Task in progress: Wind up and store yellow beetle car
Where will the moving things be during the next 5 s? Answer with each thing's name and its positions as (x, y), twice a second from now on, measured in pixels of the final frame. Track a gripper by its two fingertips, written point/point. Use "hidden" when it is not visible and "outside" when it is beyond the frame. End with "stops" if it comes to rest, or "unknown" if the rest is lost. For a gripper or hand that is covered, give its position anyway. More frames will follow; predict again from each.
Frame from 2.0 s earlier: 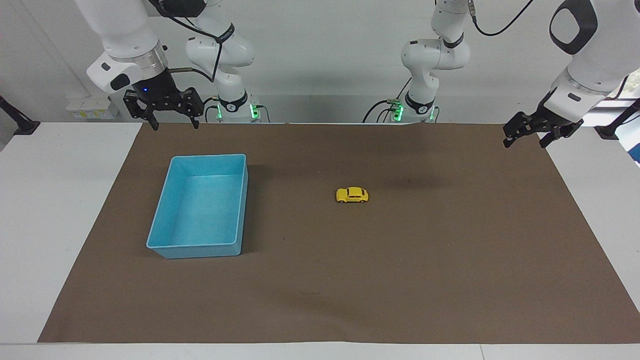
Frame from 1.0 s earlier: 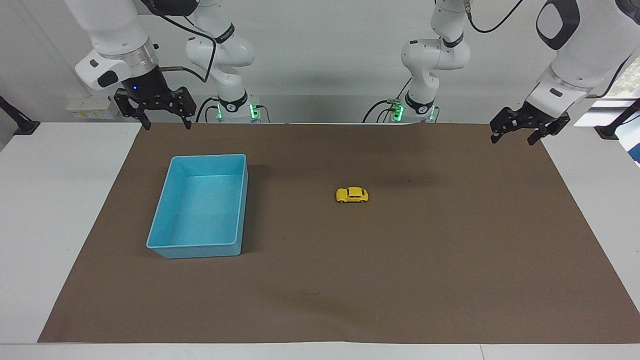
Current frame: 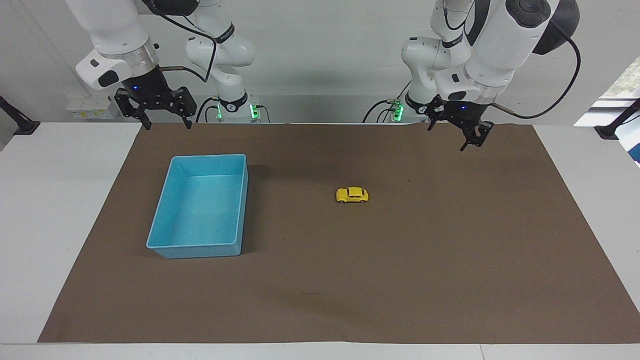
yellow toy beetle car: (352, 195) (352, 195) (352, 195) (352, 195) (352, 195) (352, 195) (353, 196) (365, 197) (385, 200) (404, 202) (406, 202)
robot's left gripper: (433, 129)/(463, 148) (428, 136)/(447, 160) (396, 159)/(408, 183) (366, 178)/(375, 201) (352, 184)/(358, 206) (350, 189)/(354, 203) (351, 191)/(354, 202) (363, 193)/(365, 203) (385, 196)/(387, 206) (405, 198)/(407, 209) (410, 197)/(413, 212)

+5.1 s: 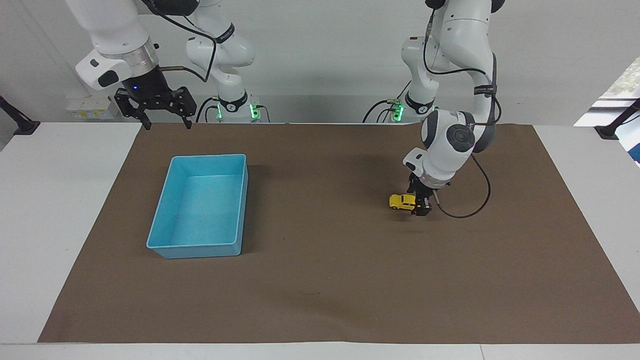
yellow toy beetle car: (405, 202) (345, 196) (269, 183) (264, 184) stops
robot's left gripper: (410, 195)/(415, 214) (423, 189)/(437, 210) (435, 195)/(465, 207) (472, 180)/(505, 187) (488, 151)/(522, 157) (489, 139)/(523, 144) (494, 136)/(529, 139) stops
robot's right gripper: (150, 126)/(188, 126) (150, 126)/(188, 126) (148, 126)/(186, 126) (148, 126)/(186, 126) (156, 128)/(194, 123) (169, 131)/(203, 114) (183, 134)/(206, 110) (222, 142)/(231, 117) (240, 157)/(244, 133) (252, 171)/(254, 147) (256, 179)/(257, 155)

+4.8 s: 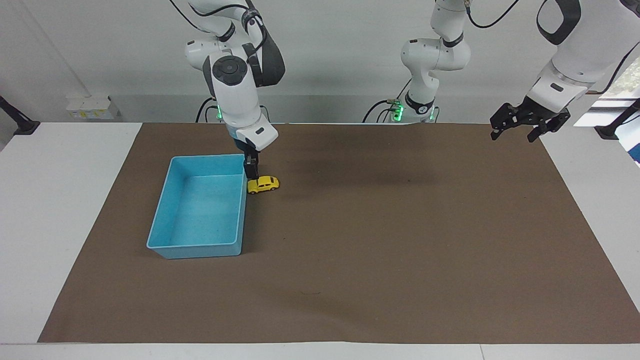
yellow toy beetle car: (263, 184) (263, 184) (263, 184) (263, 184) (263, 184) (263, 185) (266, 186) (269, 186) (266, 183) (257, 177) (225, 183)
robot's right gripper: (255, 178)/(257, 153) (259, 183)/(260, 160) (262, 186)/(262, 164) (263, 193)/(263, 171) (264, 196)/(263, 175) (264, 191)/(263, 181) (266, 192)/(266, 182) (270, 192)/(269, 182) (269, 189)/(269, 178) (259, 183)/(259, 171) (224, 189)/(225, 176)

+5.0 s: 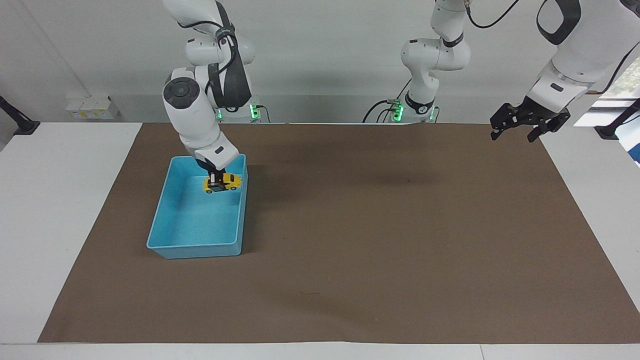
yellow toy beetle car: (222, 183) (205, 185) (203, 190) (206, 198) (210, 203) stops
robot's right gripper: (222, 189)/(223, 177) (204, 192)/(206, 179) (201, 197)/(204, 185) (206, 204)/(208, 193) (209, 210)/(211, 199) (205, 214)/(210, 191) (194, 199)/(207, 175) (181, 181)/(205, 159) (173, 165)/(206, 151) (178, 147)/(215, 143) (179, 135)/(214, 135)

